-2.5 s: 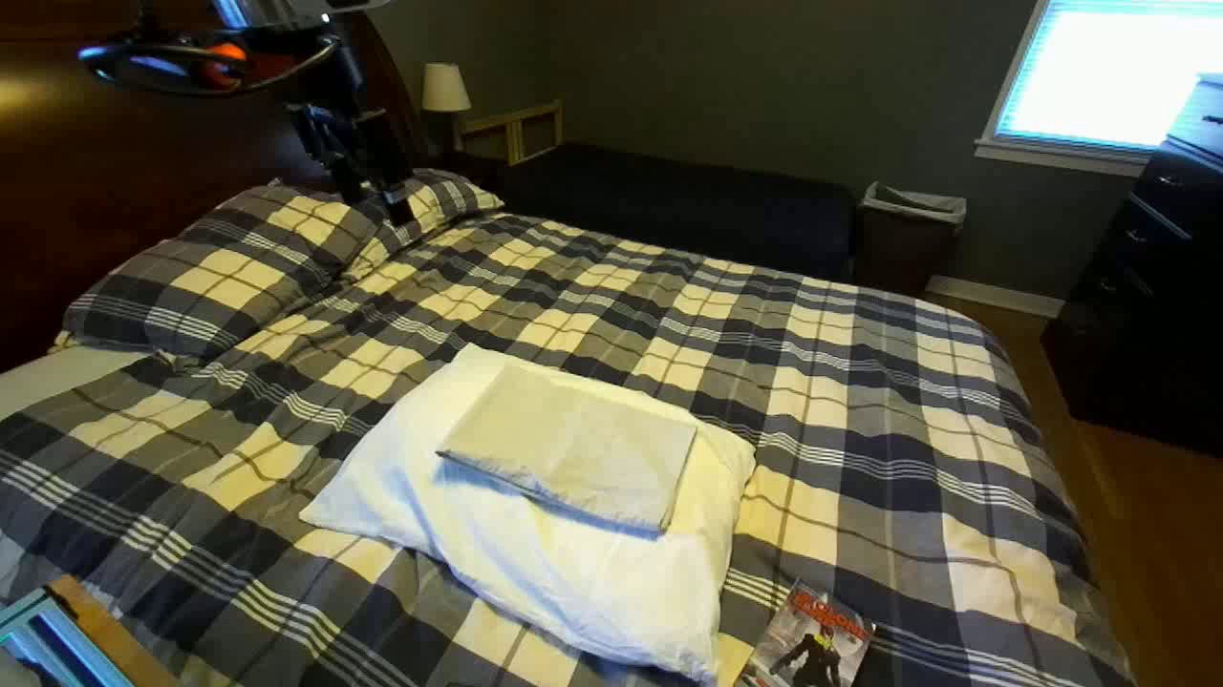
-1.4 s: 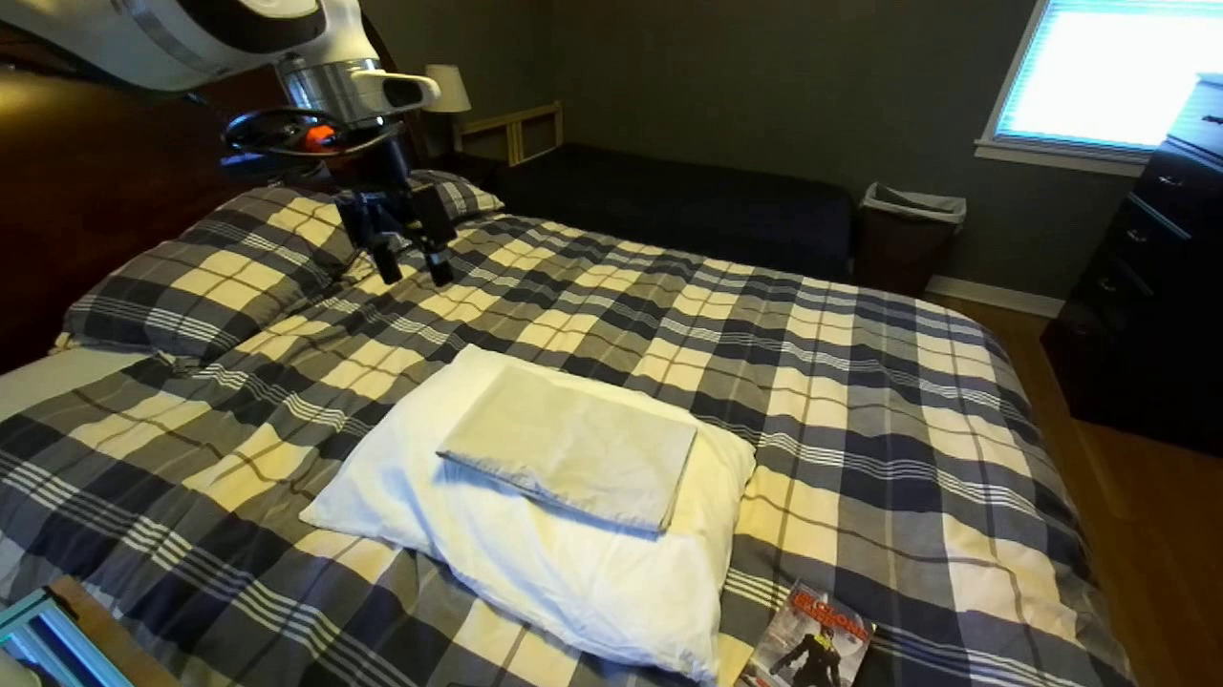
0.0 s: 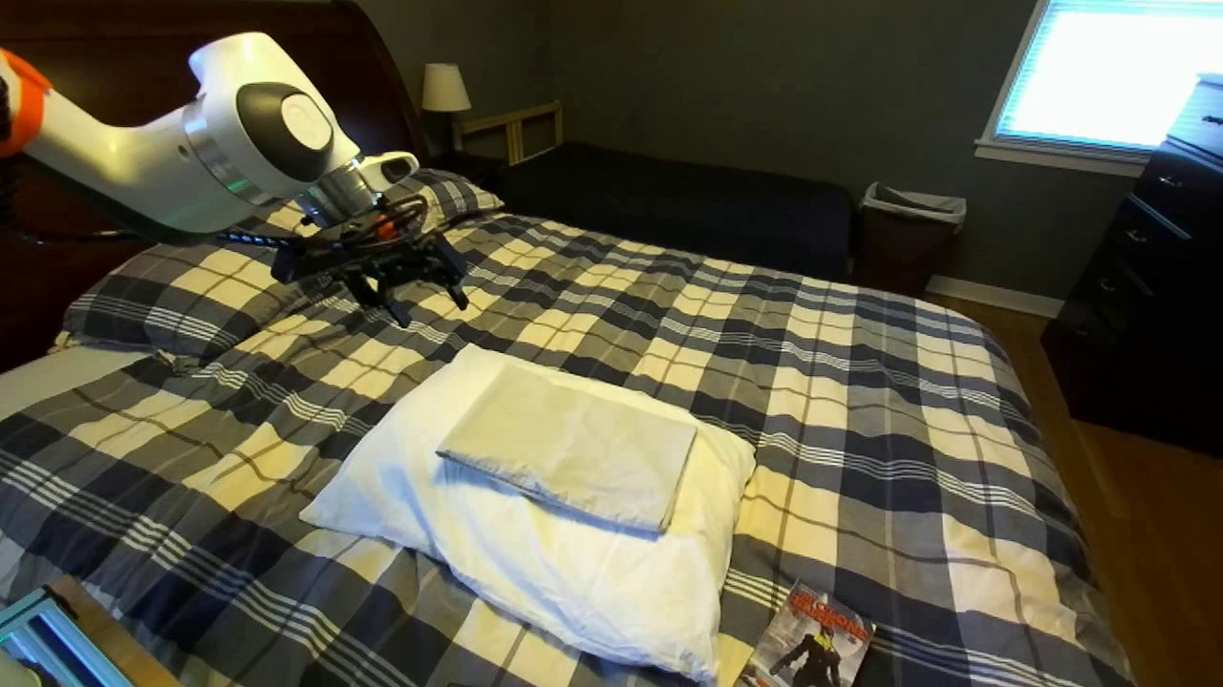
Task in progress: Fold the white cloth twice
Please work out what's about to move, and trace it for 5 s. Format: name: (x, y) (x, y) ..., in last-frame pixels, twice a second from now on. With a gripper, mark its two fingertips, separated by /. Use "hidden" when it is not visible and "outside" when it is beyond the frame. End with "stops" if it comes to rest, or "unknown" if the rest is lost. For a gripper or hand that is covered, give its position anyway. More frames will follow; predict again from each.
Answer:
off-white cloth: (573, 445) (573, 445) (573, 445) (573, 445) (573, 445) (573, 445) (575, 445) (579, 445) (584, 445) (595, 448) (604, 450)
gripper: (465, 305)/(411, 323) (461, 360)/(406, 373) (458, 403)/(406, 411) (470, 409)/(421, 422) (472, 420)/(422, 438) (479, 430)/(432, 450) (476, 443)/(451, 454) (482, 445)/(480, 446) (488, 439)/(486, 440) (528, 428)/(526, 429) (576, 409)/(573, 410)

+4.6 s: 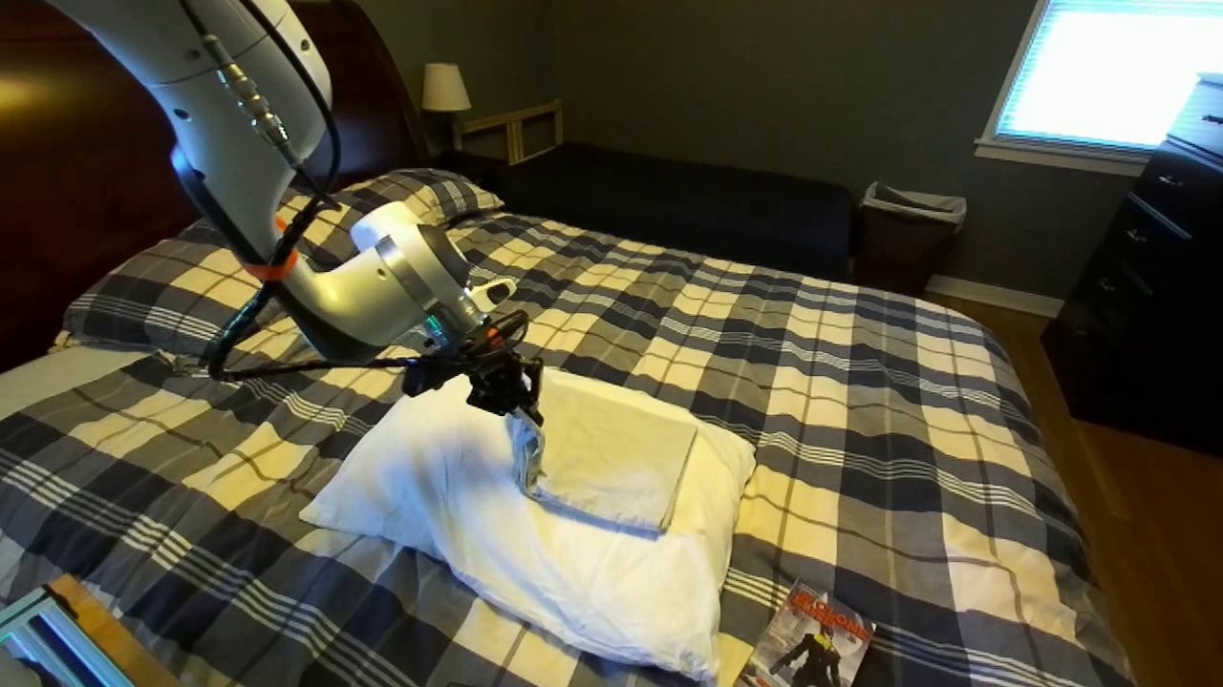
off-white cloth: (598, 448) (605, 450) (613, 450) (622, 454) (626, 454) (631, 454) stops
gripper: (539, 423)/(537, 424) (574, 409)/(572, 410) (582, 409)/(580, 411) (629, 407)/(626, 408) (650, 416)/(648, 417) (672, 427)/(670, 428) (685, 427)/(683, 428) (691, 424)/(689, 425) (693, 420)/(691, 421) (702, 418)/(684, 425) (718, 402)/(676, 419)

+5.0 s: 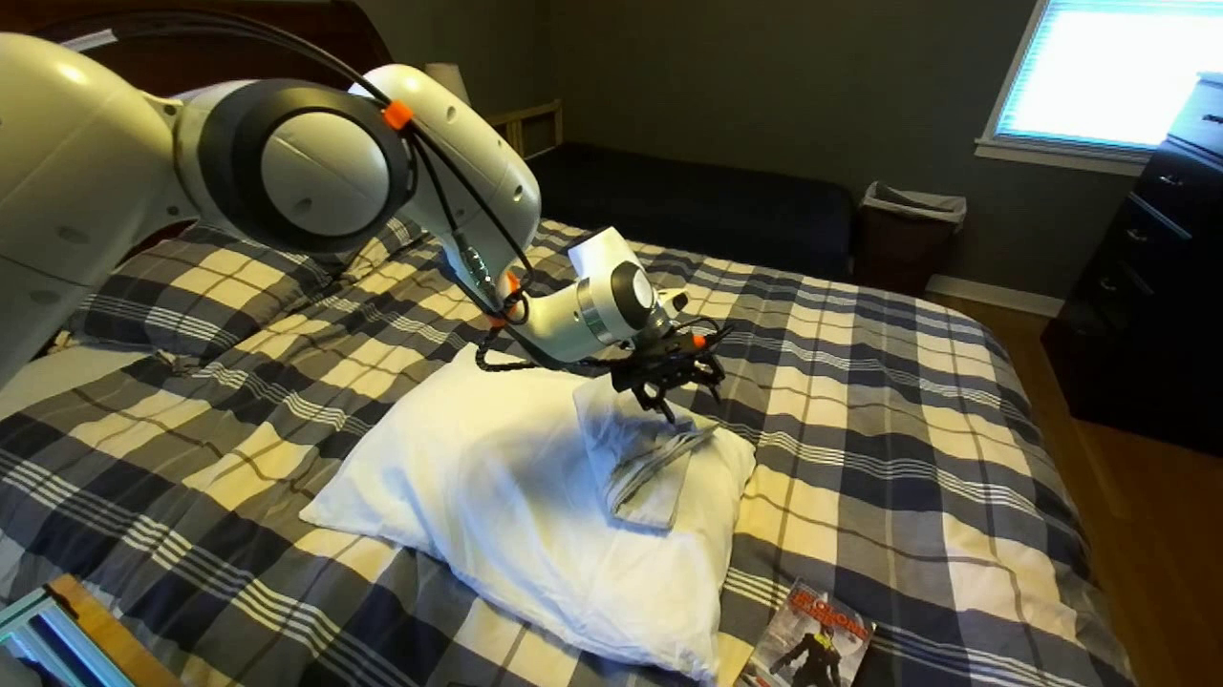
gripper: (718, 402)/(676, 419) (712, 425)/(662, 432) (700, 473)/(650, 458) (680, 529)/(639, 490) (675, 536)/(639, 488) (671, 540)/(636, 492) (680, 550)/(643, 501) (672, 540)/(646, 506) (680, 547)/(645, 502) (671, 533)/(657, 515) (666, 522)/(664, 519)

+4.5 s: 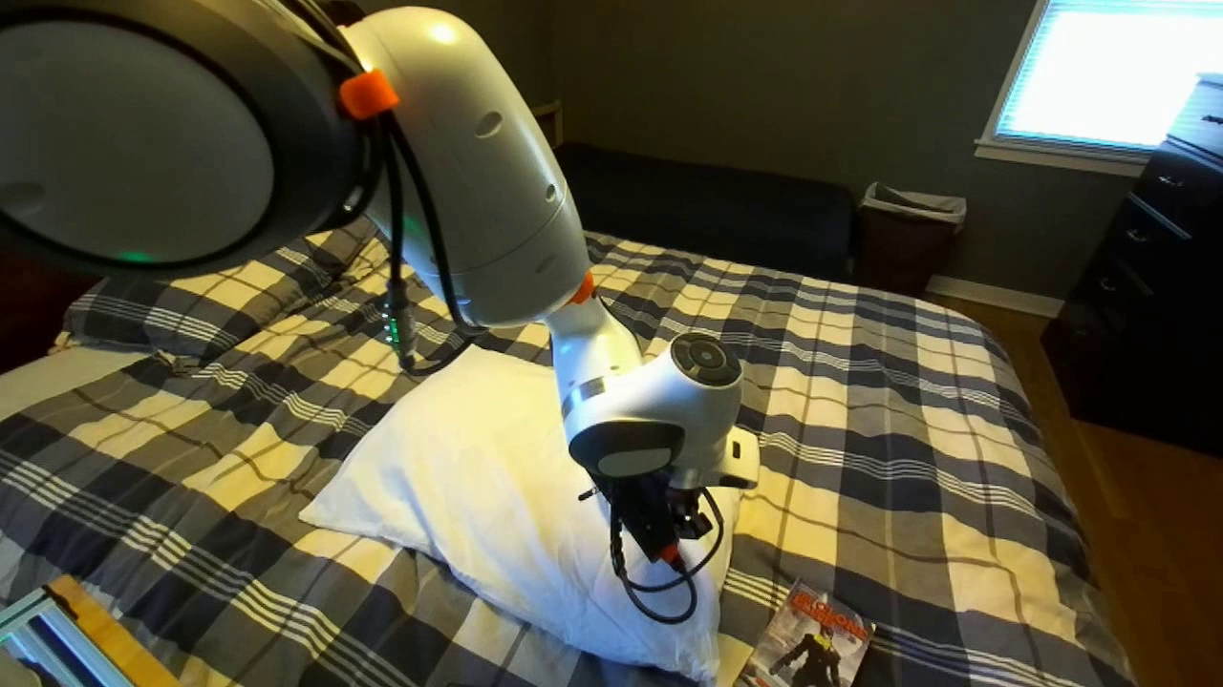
off-white cloth: (642, 462) (649, 476) (656, 490) (663, 493) (662, 476) (660, 465) (658, 457) (656, 449) (655, 444) stops
gripper: (670, 531)/(658, 516) (666, 522)/(664, 519) (682, 544)/(679, 541) (696, 543)/(692, 540) (674, 467)/(671, 466) (661, 427)/(658, 426) (649, 410)/(646, 410) (644, 400)/(641, 399) stops

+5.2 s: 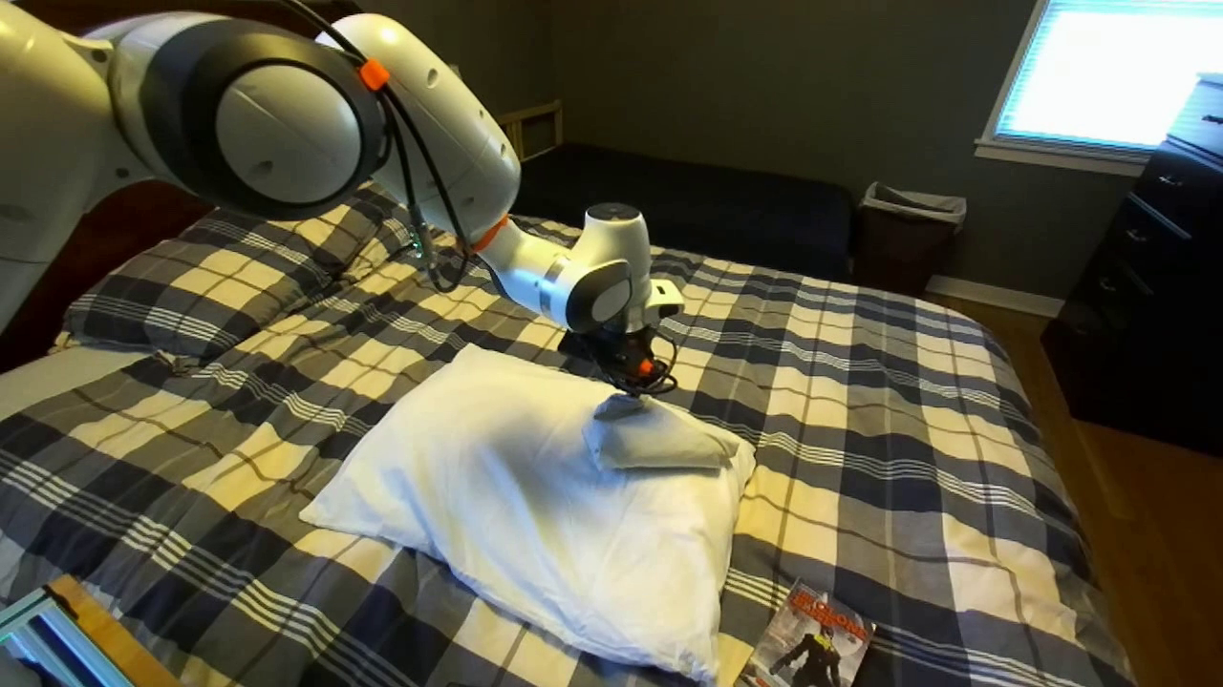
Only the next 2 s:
gripper: (636, 396)/(634, 395) (648, 395)/(625, 387) (670, 383)/(627, 366) (667, 376)/(622, 359) (670, 388)/(622, 371)

